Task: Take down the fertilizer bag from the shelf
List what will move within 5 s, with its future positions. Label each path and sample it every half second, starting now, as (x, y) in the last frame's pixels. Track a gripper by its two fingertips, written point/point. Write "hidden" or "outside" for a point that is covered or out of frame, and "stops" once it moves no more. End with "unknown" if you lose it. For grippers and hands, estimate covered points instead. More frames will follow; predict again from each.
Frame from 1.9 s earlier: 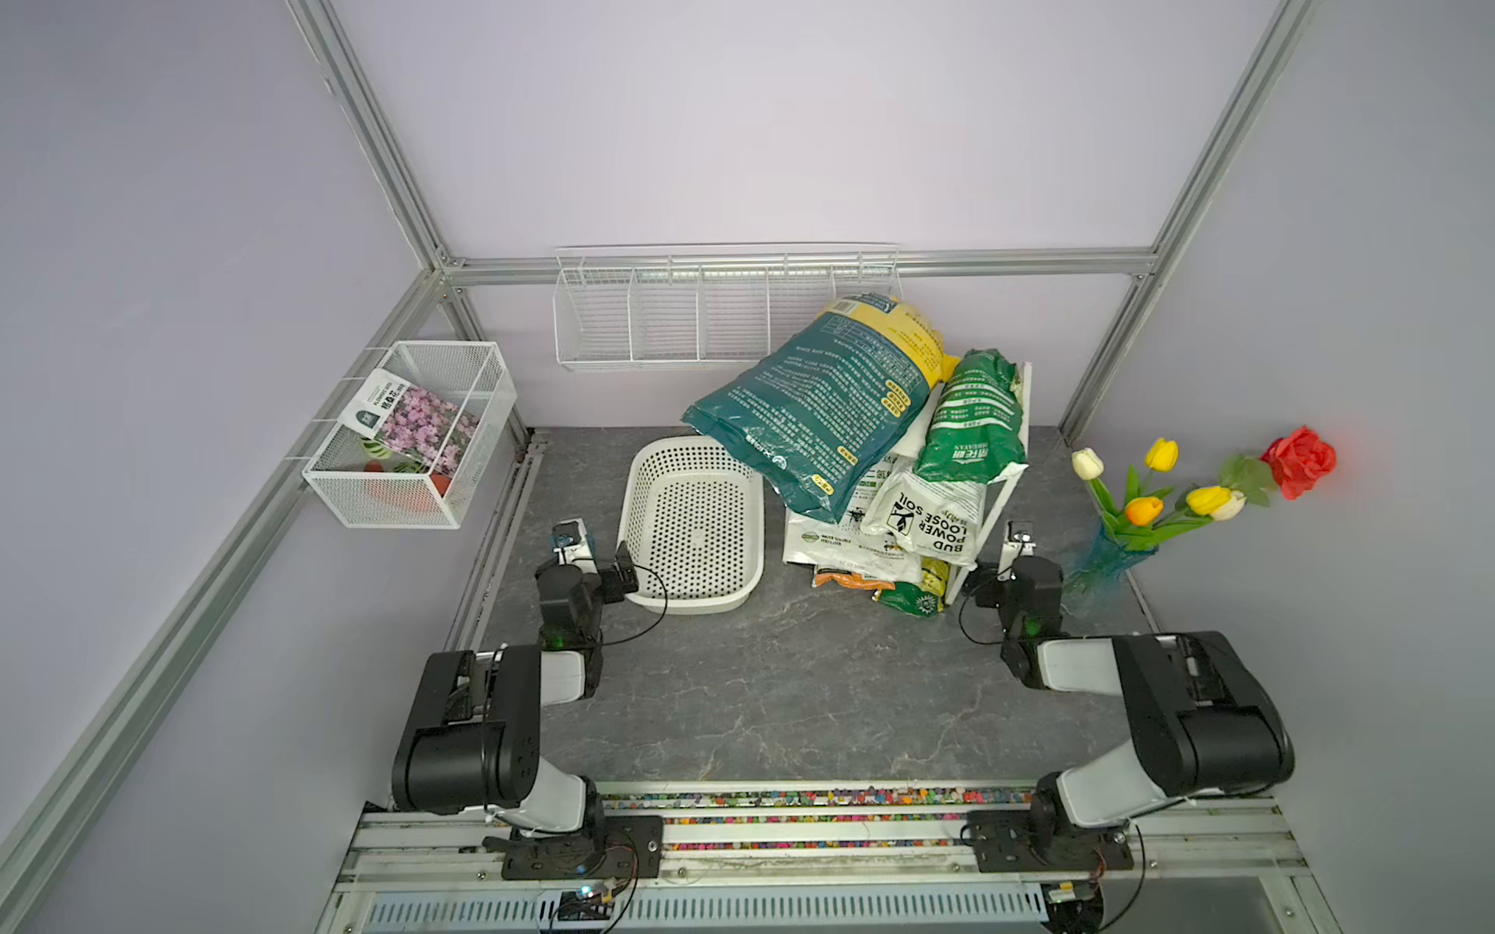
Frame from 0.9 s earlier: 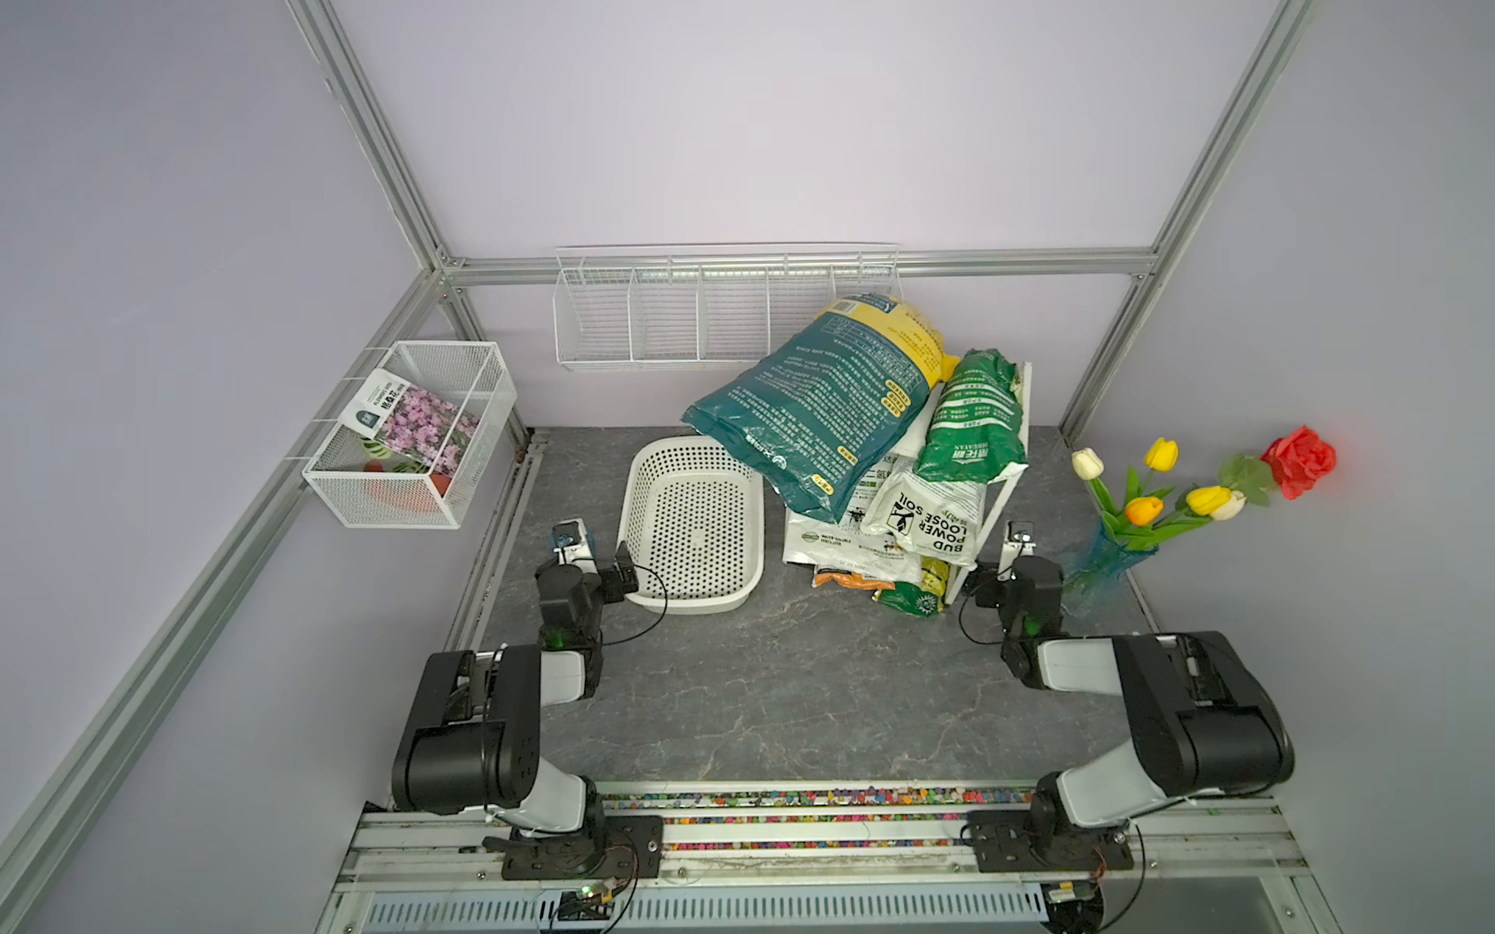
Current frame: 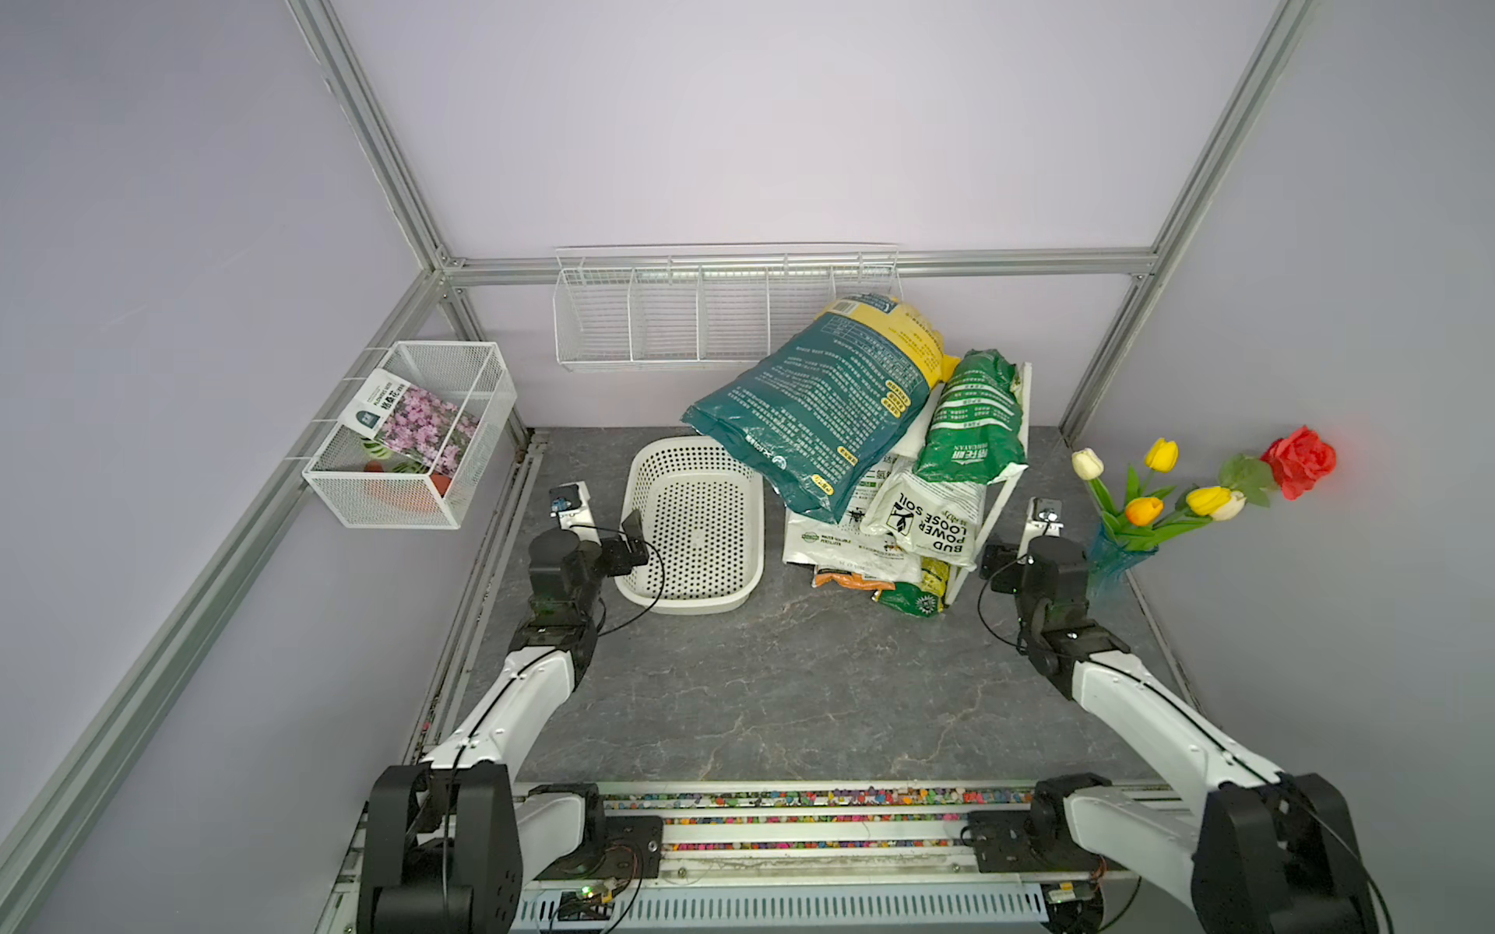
white perforated plastic basket: (694, 525) (694, 525) (694, 525) (694, 525) (698, 521) (717, 551) (720, 570) (718, 591) stops
robot's left gripper: (578, 521)/(638, 514) (596, 524)/(652, 515) (579, 518)/(630, 504) (611, 525)/(643, 517) (627, 531)/(636, 529) (645, 571)/(653, 569) (648, 604)/(658, 600) (631, 626)/(668, 614) (609, 576)/(670, 555) (620, 548)/(679, 527) (634, 538)/(691, 519)
robot's right gripper: (993, 537)/(1051, 544) (1008, 563)/(1072, 568) (936, 549)/(991, 529) (881, 521)/(935, 489) (845, 530)/(918, 480) (831, 527)/(899, 474) (796, 532)/(850, 463) (757, 532)/(798, 461) (748, 517)/(766, 462) (766, 465)/(773, 444) (776, 432)/(777, 431)

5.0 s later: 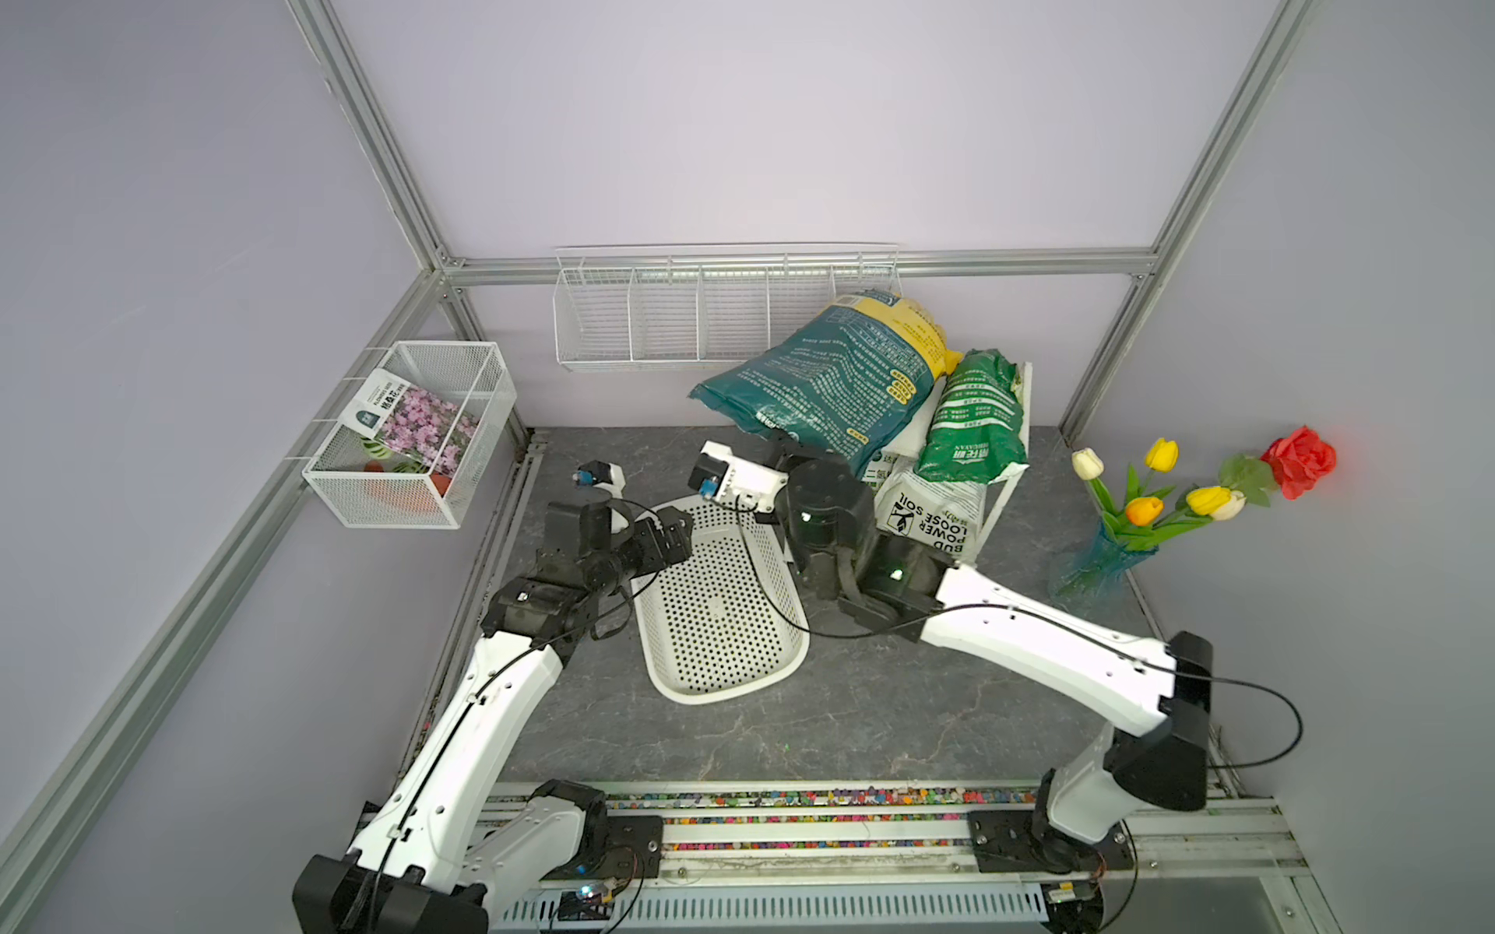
large teal potting soil bag: (834, 381) (871, 341) (864, 350) (883, 376) (869, 560) (824, 560) (778, 551) (731, 529) (701, 510) (689, 497) (686, 494)
robot's left gripper: (634, 537)/(691, 519) (678, 461)/(728, 465) (687, 469)/(734, 475) (698, 469)/(742, 483) (718, 457)/(754, 490) (704, 467)/(743, 510) (608, 534)/(669, 527) (580, 561)/(637, 535) (579, 600)/(632, 568) (591, 616)/(641, 583) (607, 608)/(655, 576)
robot's right gripper: (776, 432)/(777, 431) (883, 359)/(884, 357) (890, 320)/(892, 318) (919, 331)/(920, 330) (901, 417)/(902, 416) (854, 494)/(855, 492) (802, 474)/(803, 472) (746, 459)/(747, 458) (705, 448)/(706, 447) (689, 435)/(690, 434) (683, 425)/(683, 424)

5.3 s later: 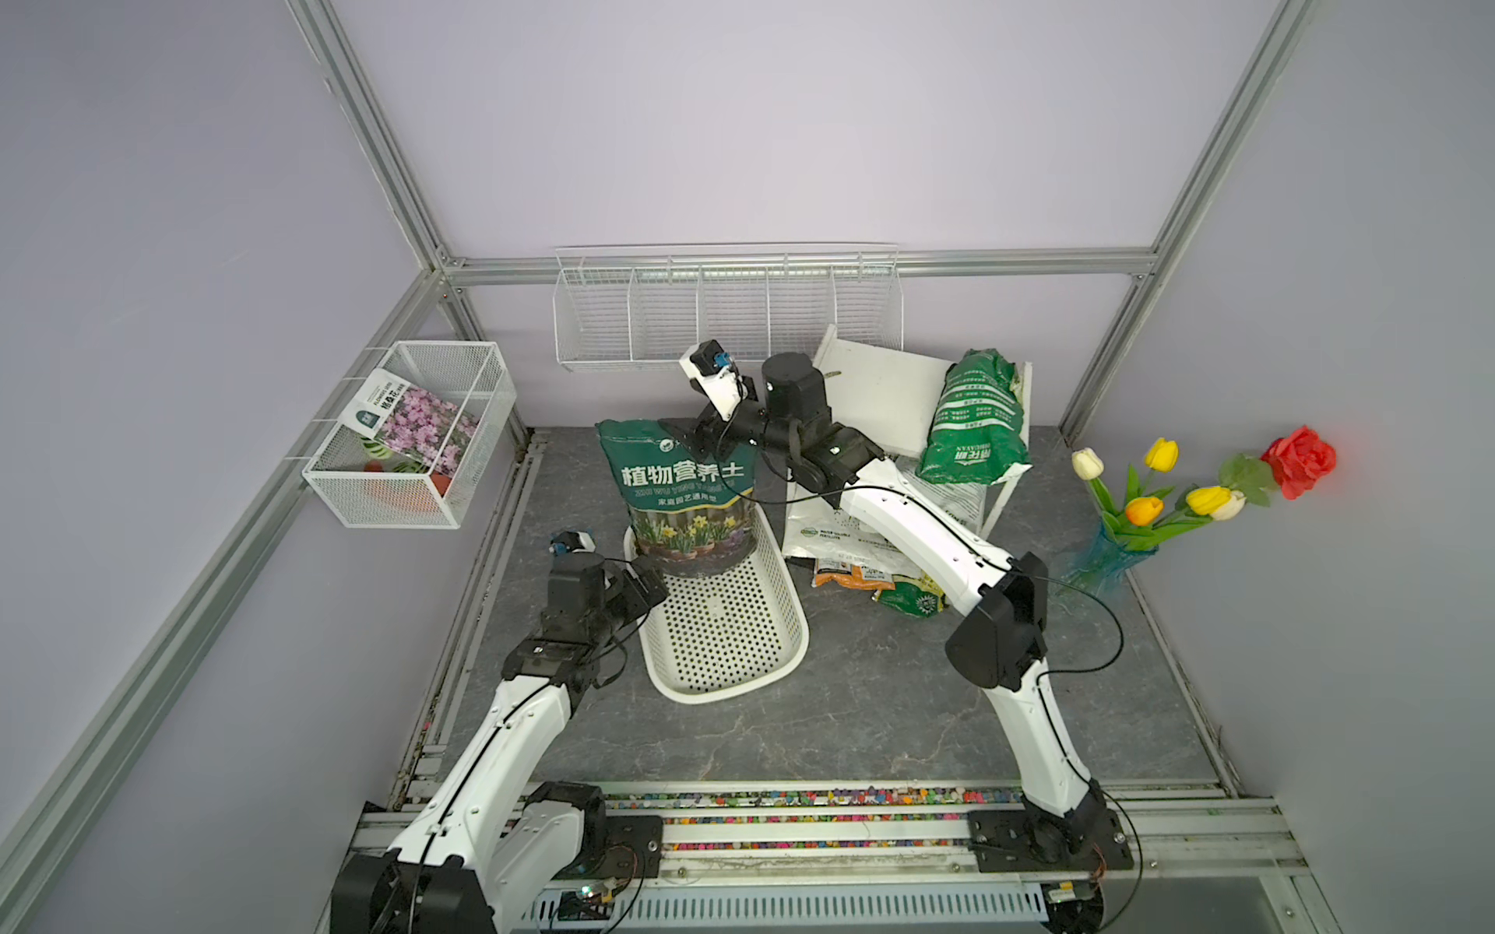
white fertilizer bag with green trim: (853, 507) (853, 507) (853, 507) (853, 507) (853, 504) (852, 500) (849, 502) (851, 508) (860, 518) (867, 530) (815, 586)
robot's left gripper: (610, 597)/(658, 566) (623, 584)/(670, 555) (617, 561)/(664, 536) (632, 573)/(675, 547) stops
robot's right gripper: (661, 421)/(691, 385) (692, 415)/(733, 362) (772, 546)/(807, 480) (793, 579)/(809, 520) (811, 556)/(817, 511) (817, 517)/(817, 516) (815, 523)/(816, 522) (824, 513)/(824, 512) (837, 500)/(838, 499) (841, 500)/(841, 498) (829, 534)/(830, 532)

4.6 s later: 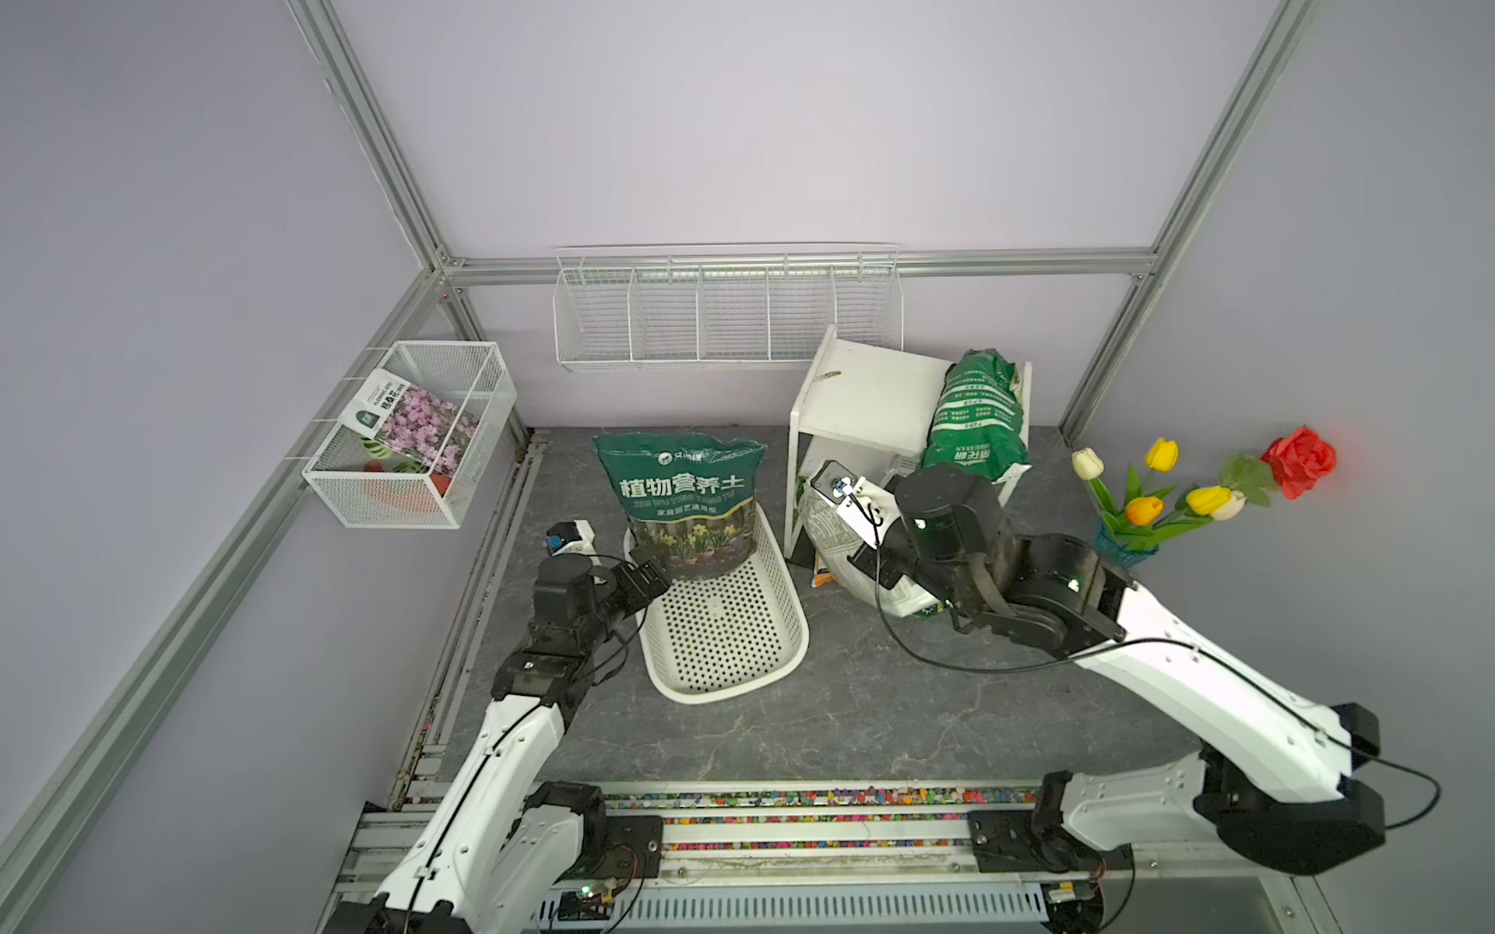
white fertilizer bag with green trim: (869, 549) (801, 595) (757, 599) (713, 602) (701, 577) (698, 560) (698, 551) (709, 538) stops
robot's left gripper: (621, 576)/(665, 548) (622, 577)/(666, 549) (607, 574)/(654, 546) (575, 585)/(620, 549) (572, 584)/(619, 550) (626, 581)/(649, 568) (667, 594)/(676, 588) (678, 568)/(683, 564) (680, 578)/(687, 572) (674, 583)/(684, 576) (661, 571)/(676, 560)
robot's right gripper: (846, 501)/(848, 500) (826, 538)/(827, 536) (781, 535)/(782, 534) (716, 544)/(717, 543) (677, 525)/(678, 523) (684, 512)/(685, 511) (672, 513)/(673, 512) (678, 516)/(679, 515) (676, 513)/(677, 511) (665, 495)/(701, 436) (788, 452)/(846, 388)

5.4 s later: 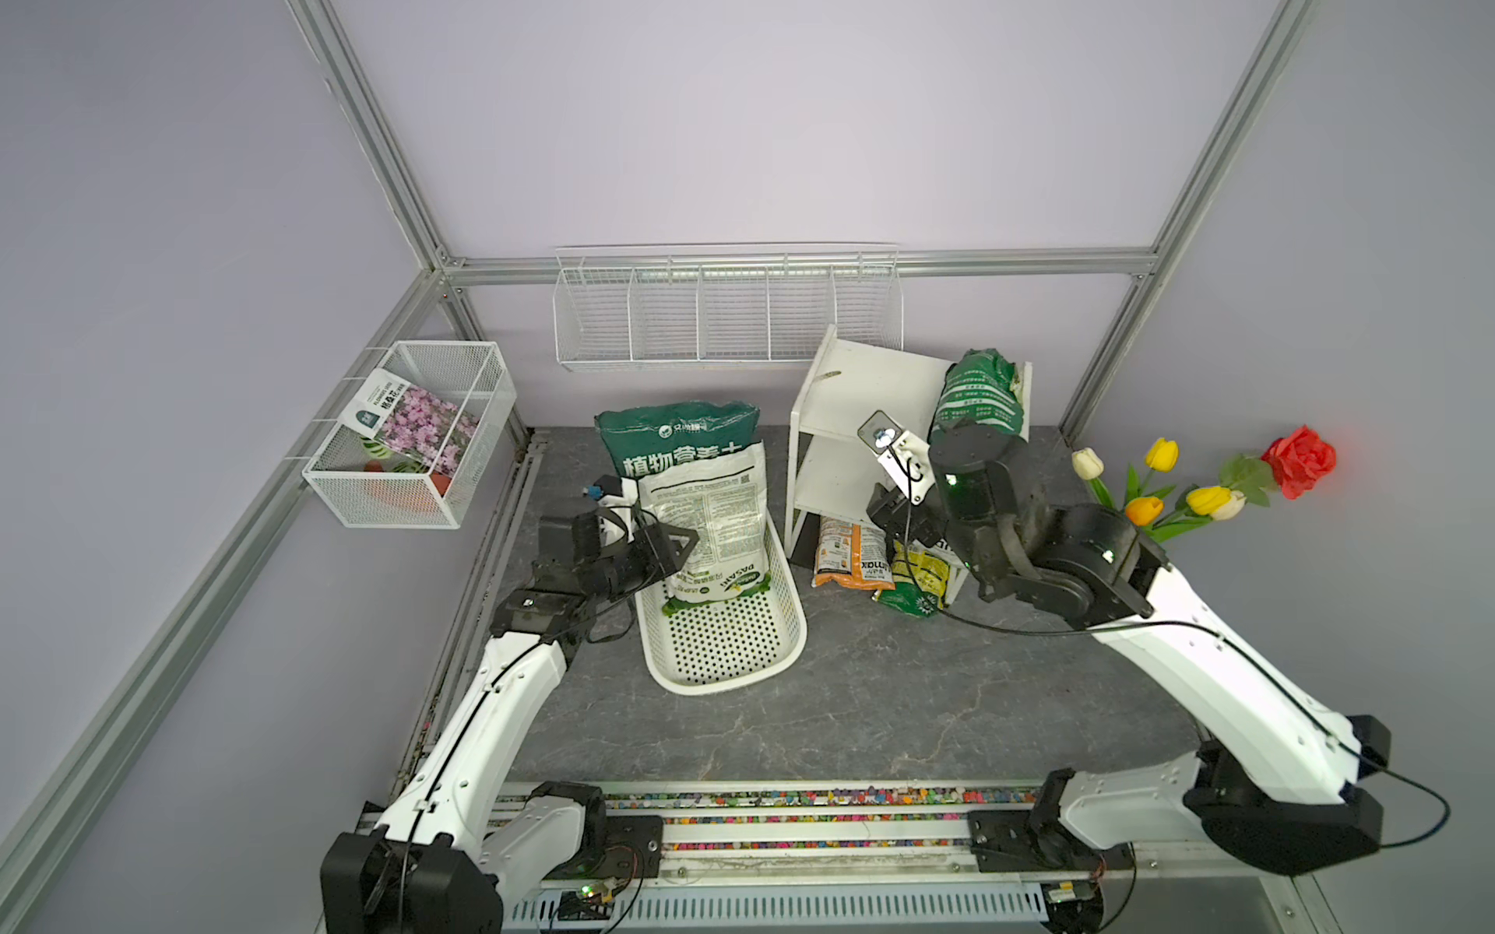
small green fertilizer bag: (974, 418) (974, 418) (975, 415) (964, 416) (939, 423) (935, 424) (897, 456) (832, 529) (782, 577) (712, 594) (691, 595)
robot's left gripper: (681, 545)/(697, 536) (703, 549)/(718, 539) (706, 536)/(721, 525) (705, 534)/(720, 524) (705, 535)/(721, 524) (707, 537)/(722, 526) (707, 534)/(723, 523) (696, 539)/(713, 528) (631, 575)/(660, 548) (607, 572)/(642, 547) (568, 580)/(609, 551)
robot's right gripper: (881, 485)/(940, 427) (933, 491)/(967, 427) (933, 477)/(950, 432) (920, 462)/(920, 460) (896, 486)/(910, 439) (909, 452)/(909, 451) (910, 428)/(911, 425) (870, 481)/(871, 478) (790, 558)/(791, 555) (710, 564)/(711, 561) (674, 578)/(675, 575)

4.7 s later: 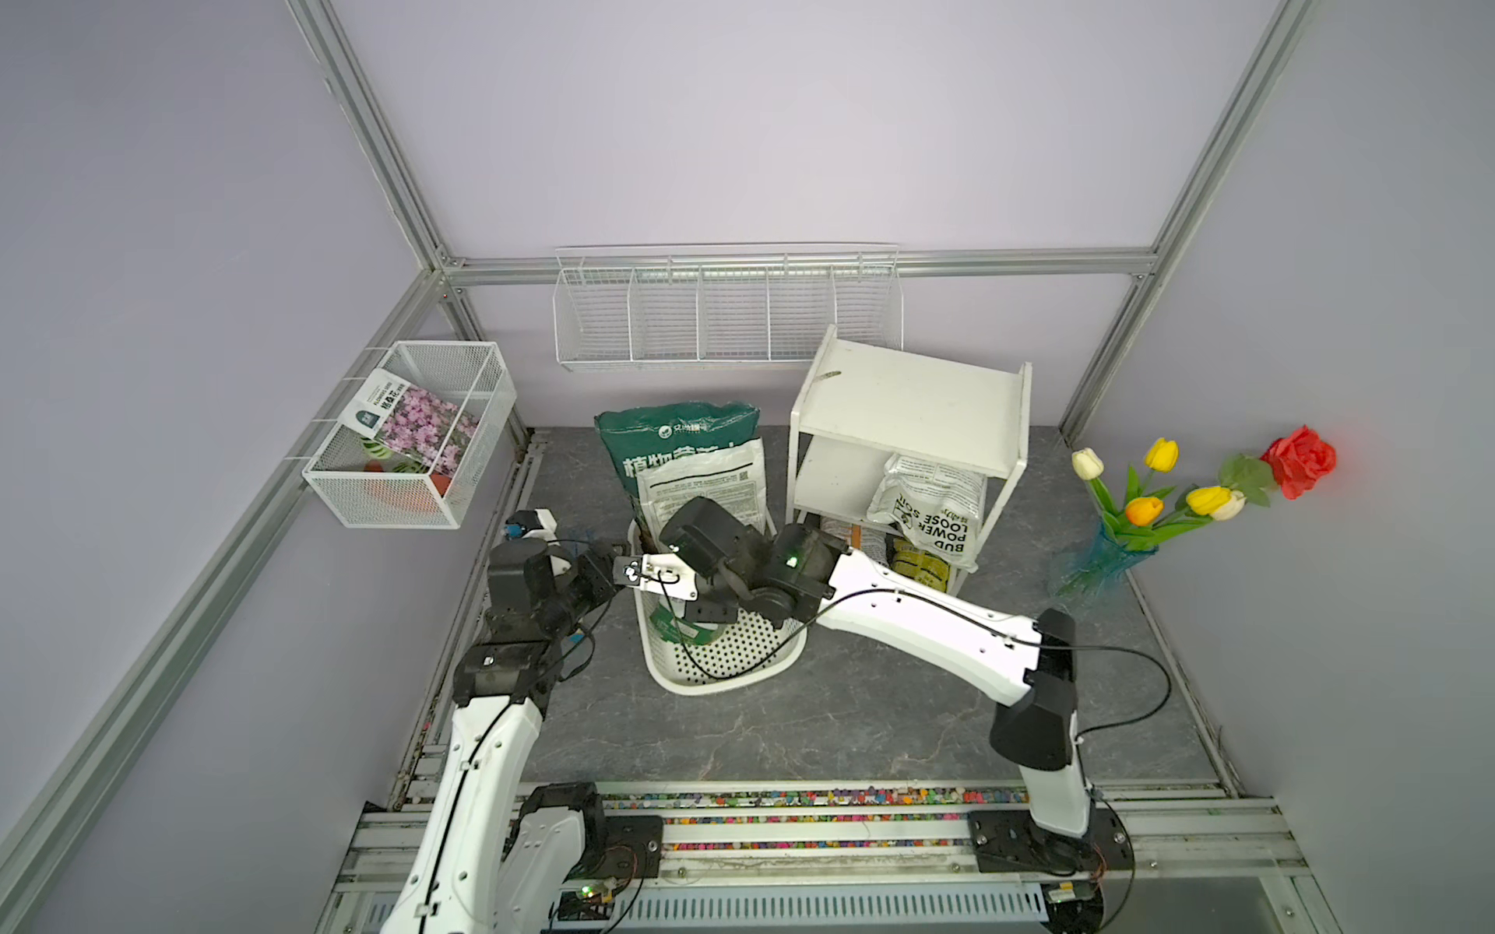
white pouch with black lettering: (930, 509) (930, 509) (930, 509) (930, 509) (930, 509) (930, 509) (930, 509) (930, 509) (930, 507) (918, 517) (871, 536)
robot's left gripper: (589, 569)/(627, 543) (573, 596)/(612, 565) (570, 599)/(609, 567) (569, 596)/(609, 564) (595, 573)/(633, 545) (649, 526)/(689, 510) (655, 531)/(696, 517) (652, 535)/(694, 520) stops
robot's right gripper: (685, 574)/(686, 572) (672, 567)/(672, 565) (669, 572)/(672, 564) (648, 566)/(669, 526) (689, 517)/(713, 473) (811, 541)/(834, 499) (876, 538)/(901, 497) (894, 529)/(916, 492) (899, 509)/(899, 508) (880, 516)/(881, 515) (893, 509)/(894, 508)

